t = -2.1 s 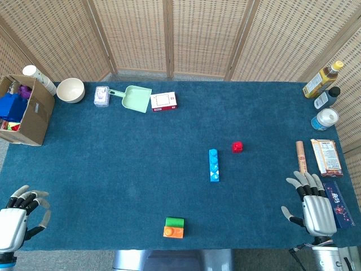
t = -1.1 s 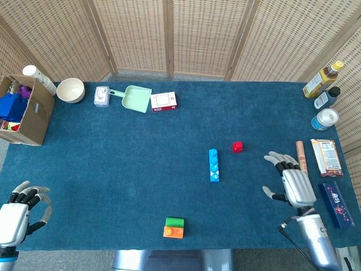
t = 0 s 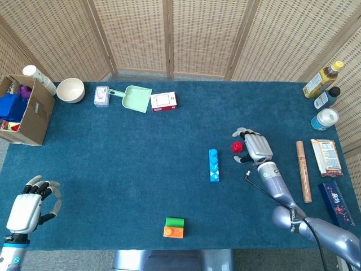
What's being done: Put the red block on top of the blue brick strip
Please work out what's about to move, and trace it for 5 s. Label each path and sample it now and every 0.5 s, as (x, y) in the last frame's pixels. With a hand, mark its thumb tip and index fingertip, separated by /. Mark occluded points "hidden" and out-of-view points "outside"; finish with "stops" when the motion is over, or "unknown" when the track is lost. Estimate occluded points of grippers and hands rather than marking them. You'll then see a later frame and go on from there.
small red block: (237, 147) (237, 147) (237, 147) (237, 147) (237, 147) (235, 146) (232, 150) (228, 160) (222, 163) (220, 165) (220, 166)
left robot hand: (60, 200)/(60, 198) (60, 199)/(60, 198) (58, 200)/(58, 198) (56, 200)/(56, 198) (56, 200)/(55, 198) (53, 200)/(53, 198) (52, 200)/(52, 197) (52, 198)/(52, 197) (53, 199)/(53, 197) stops
right robot hand: (234, 157)/(233, 136) (235, 156)/(234, 138) (234, 154)/(234, 139) (234, 152)/(234, 142) (234, 152)/(235, 143) (232, 151)/(233, 142) (229, 155)/(230, 145) (225, 165)/(225, 154) (219, 168)/(220, 158) (217, 170)/(218, 160) (217, 171)/(217, 161)

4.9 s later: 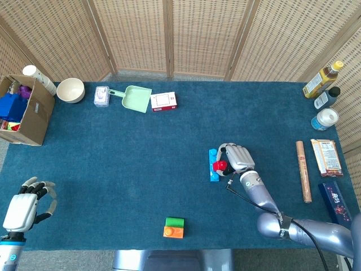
right robot hand: (217, 171)/(218, 161) (215, 172)/(217, 161) (215, 171)/(215, 161) (215, 171)/(215, 159) (216, 173)/(213, 151) (214, 167)/(214, 143) (201, 169)/(205, 148) (192, 176)/(197, 155) (185, 178)/(190, 152) (182, 180)/(187, 152) (183, 181)/(188, 152)

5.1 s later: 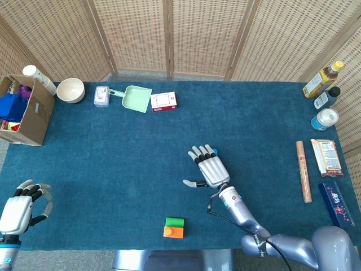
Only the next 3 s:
right robot hand: (183, 181)/(188, 152) (185, 180)/(191, 152) (185, 180)/(191, 151) (189, 174)/(196, 144) (229, 167)/(238, 141) (276, 180)/(284, 167) (290, 195)/(297, 185)

